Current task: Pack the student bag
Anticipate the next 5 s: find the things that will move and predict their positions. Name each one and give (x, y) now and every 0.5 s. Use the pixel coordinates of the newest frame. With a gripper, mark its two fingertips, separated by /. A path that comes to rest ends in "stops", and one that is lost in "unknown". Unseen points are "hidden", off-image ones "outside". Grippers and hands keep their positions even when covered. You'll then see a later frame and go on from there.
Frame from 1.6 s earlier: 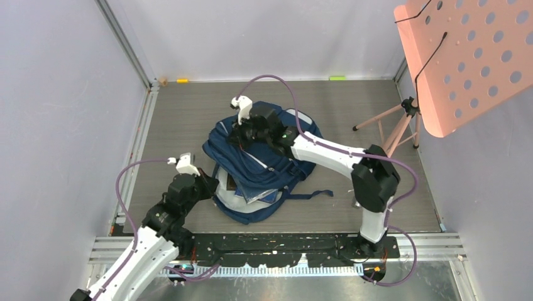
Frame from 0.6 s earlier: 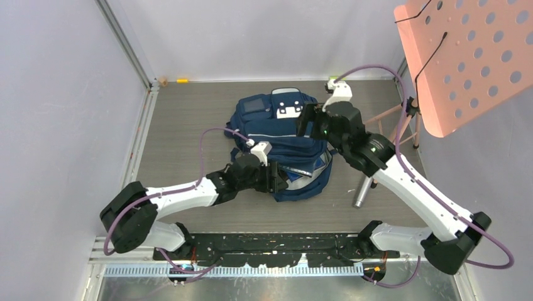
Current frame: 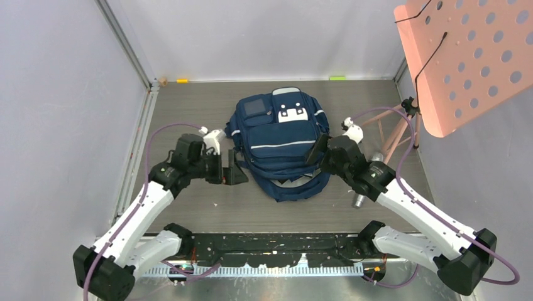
navy blue backpack: (279, 143) (279, 143) (281, 138) (283, 134) (284, 133) (284, 133) (283, 135) (283, 137) (281, 140) (279, 143) (279, 143)
robot's left gripper: (231, 178)/(248, 179) (221, 157)/(240, 158) (222, 167)/(237, 166) (243, 156)/(249, 157) (248, 159)/(253, 160) (253, 156)/(254, 156) (254, 160)/(254, 160) (250, 172)/(250, 172) (251, 178)/(251, 178) (259, 186)/(259, 186) (245, 178)/(260, 183)
robot's right gripper: (306, 154)/(326, 163) (303, 161)/(315, 168) (321, 148)/(321, 148) (324, 140)/(324, 140) (323, 140)/(324, 140) (323, 140)/(324, 140) (323, 140)/(324, 140) (324, 139)/(324, 139) (324, 139)/(324, 139) (321, 135)/(325, 138) (323, 137)/(338, 144)

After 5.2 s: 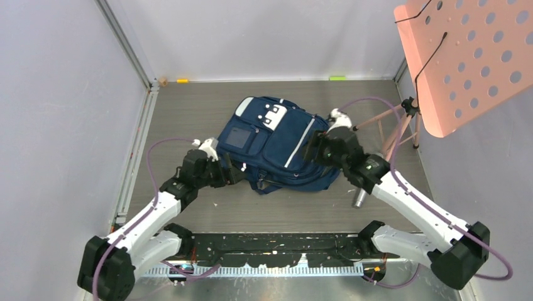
navy blue backpack: (278, 144) (279, 143) (279, 142) (278, 142) (275, 140) (269, 139) (263, 140) stops
robot's left gripper: (231, 178)/(245, 175) (229, 175)/(238, 167) (232, 174)/(236, 170) (234, 170)/(234, 170) (226, 161)/(226, 161) (217, 147)/(217, 147) (213, 132)/(215, 131) (210, 144)/(219, 137) (226, 158)/(231, 154) (236, 160)/(241, 156) (239, 158)/(239, 158)
robot's right gripper: (299, 151)/(314, 154) (259, 186)/(270, 184) (253, 183)/(263, 182) (260, 181)/(261, 180) (258, 183)/(258, 183) (260, 196)/(260, 196) (265, 196)/(265, 196) stops

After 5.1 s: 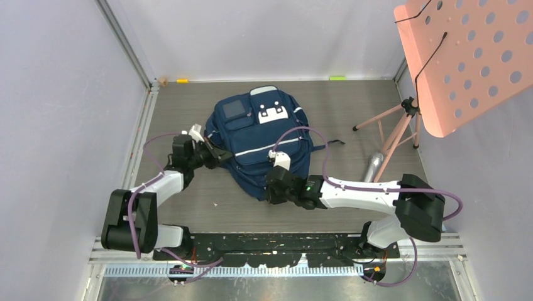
navy blue backpack: (260, 141) (255, 136) (256, 131) (257, 127) (257, 126) (256, 127) (253, 132) (251, 134) (249, 137) stops
robot's left gripper: (232, 155)/(232, 155) (222, 142)/(222, 142) (213, 128)/(220, 125) (216, 149)/(229, 144) (235, 176)/(248, 170) (242, 173)/(242, 173) (216, 175)/(217, 175) (212, 180)/(212, 179) (212, 181)/(212, 181) (209, 181)/(212, 180) (186, 164)/(204, 153)
robot's right gripper: (266, 196)/(266, 196) (280, 185)/(280, 185) (283, 173)/(283, 173) (281, 175)/(281, 175) (280, 176)/(281, 176) (280, 175)/(280, 175) (287, 172)/(287, 172) (293, 167)/(293, 167) (295, 162)/(295, 162) (296, 158)/(300, 158) (312, 142)/(330, 144)

